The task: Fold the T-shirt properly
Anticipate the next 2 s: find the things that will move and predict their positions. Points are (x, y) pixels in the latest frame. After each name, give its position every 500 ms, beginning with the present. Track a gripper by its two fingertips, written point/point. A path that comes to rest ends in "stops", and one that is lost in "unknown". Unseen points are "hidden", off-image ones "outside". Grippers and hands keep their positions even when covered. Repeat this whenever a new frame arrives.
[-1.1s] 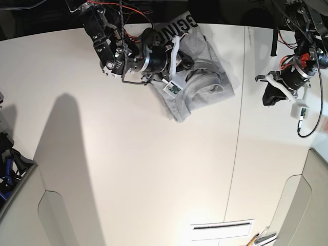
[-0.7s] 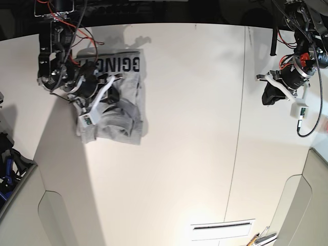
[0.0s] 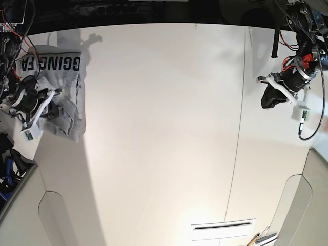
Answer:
robot's left gripper: (261, 107)/(260, 107) (293, 56)/(292, 56) outside outside (217, 8)/(217, 8)
robot's right gripper: (54, 119)/(54, 119) (68, 75)/(68, 75) outside outside (110, 7)/(110, 7)

